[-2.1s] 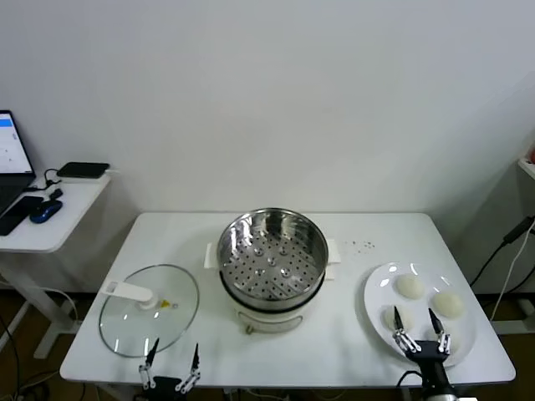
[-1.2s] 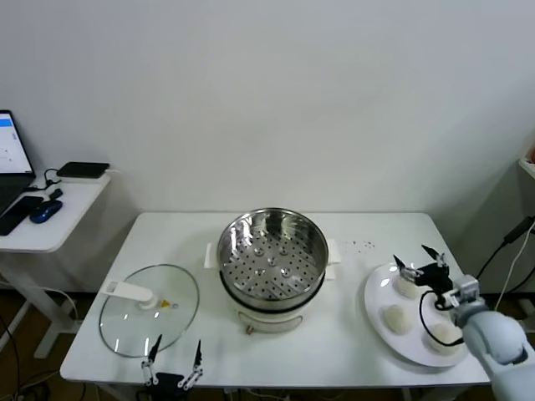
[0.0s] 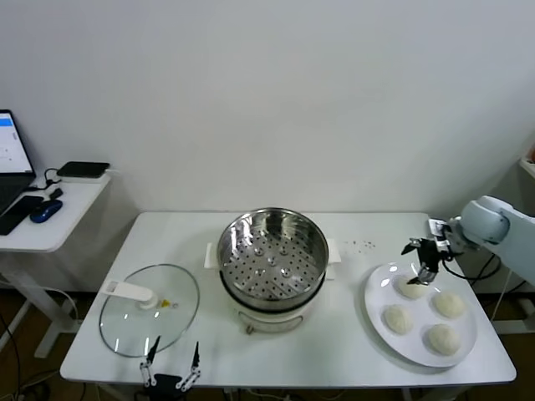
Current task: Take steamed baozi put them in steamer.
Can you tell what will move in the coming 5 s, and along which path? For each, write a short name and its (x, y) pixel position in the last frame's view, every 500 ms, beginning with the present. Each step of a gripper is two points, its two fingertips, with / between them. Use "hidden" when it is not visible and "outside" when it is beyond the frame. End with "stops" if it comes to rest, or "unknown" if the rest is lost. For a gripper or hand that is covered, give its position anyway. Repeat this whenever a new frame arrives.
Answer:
white baozi: (410, 286) (409, 286) (409, 286) (409, 285) (409, 284) (383, 253) (332, 220) (296, 220) (275, 238) (272, 237) (268, 236)
robot's right gripper: (409, 255)/(416, 284) (411, 263)/(421, 290) (410, 270)/(422, 296) (409, 272)/(420, 295) (410, 269)/(419, 287) (367, 228)/(381, 245) (306, 199)/(326, 213) (273, 216)/(295, 222) (264, 229)/(285, 234) (255, 223)/(284, 232) (279, 220)/(310, 232)

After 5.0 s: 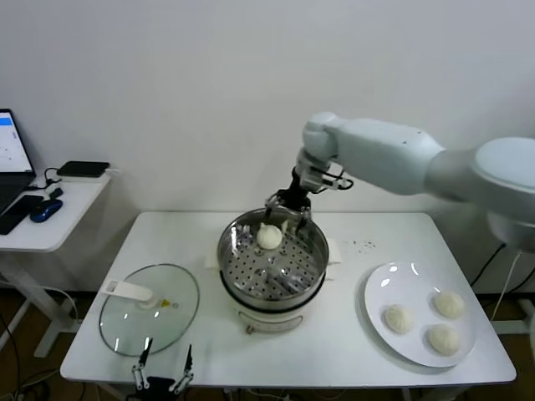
white baozi: (398, 318) (398, 318) (398, 318) (396, 318) (395, 315) (395, 310) (363, 264) (310, 240) (253, 237) (247, 255) (246, 258)
robot's left gripper: (153, 334)/(191, 339) (152, 334)/(190, 340) (153, 336)/(191, 342) (153, 338)/(191, 345) (154, 338)/(191, 345) (155, 338)/(192, 346) (159, 337)/(196, 345) (157, 336)/(194, 344) (158, 338)/(195, 347) stops
robot's right gripper: (279, 220)/(310, 232) (354, 235)/(379, 261) (397, 277)/(409, 309) (395, 297)/(402, 329) (397, 299)/(405, 329) (394, 294)/(401, 316) (358, 238)/(363, 261) (292, 217)/(295, 240) (255, 231)/(256, 252) (249, 243)/(250, 264) (250, 235)/(251, 264)

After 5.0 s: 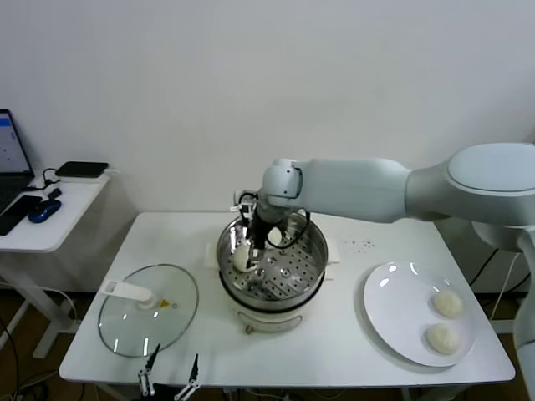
white baozi: (443, 338) (443, 338) (443, 338) (443, 338) (443, 338) (442, 337) (436, 331) (413, 302) (357, 258) (309, 255) (286, 270)
robot's left gripper: (161, 339)/(198, 349) (164, 340)/(200, 351) (164, 342)/(200, 352) (164, 345)/(200, 356) stops
robot's right gripper: (250, 235)/(251, 264) (296, 230)/(303, 260) (378, 259)/(393, 290) (421, 293)/(441, 325) (439, 313)/(459, 345) (439, 317)/(457, 349) (437, 322)/(449, 345) (407, 281)/(422, 303) (337, 236)/(361, 254) (286, 245)/(314, 257) (269, 261)/(297, 269)

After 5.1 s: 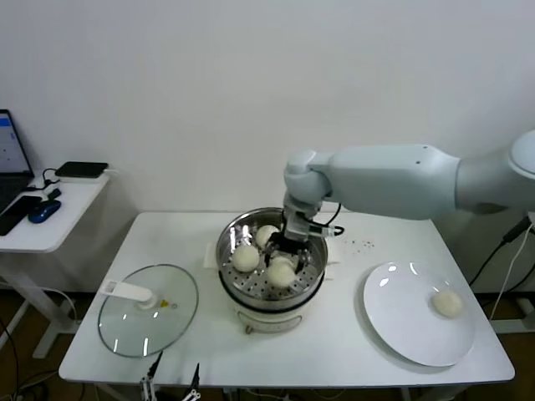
white baozi: (281, 273) (270, 277) stops
white baozi: (448, 304) (448, 304) (448, 304) (448, 304) (448, 304) (448, 304) (448, 304) (446, 303) (431, 285) (371, 255) (321, 233)
robot's right gripper: (266, 263)/(294, 271) (256, 266)/(284, 273) (264, 256)/(297, 265) (339, 229)/(366, 251) (407, 247)/(428, 273) (443, 276)/(463, 304) (445, 284)/(462, 312) (446, 290)/(459, 313) (425, 271)/(438, 292) (369, 228)/(380, 252) (314, 218)/(322, 242)

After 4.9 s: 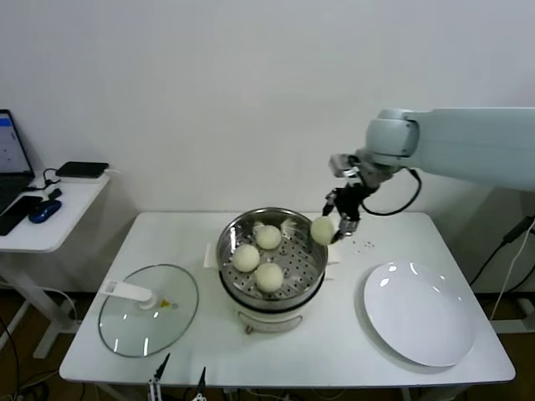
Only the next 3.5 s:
white baozi: (324, 231) (309, 244) (295, 256) stops
robot's right gripper: (323, 217)/(331, 241) (299, 229)/(306, 252) (296, 244)/(302, 265) (299, 231)/(306, 258) (295, 205)/(292, 236) (320, 206)/(301, 234) (332, 206)/(302, 228) (374, 284)/(341, 294)

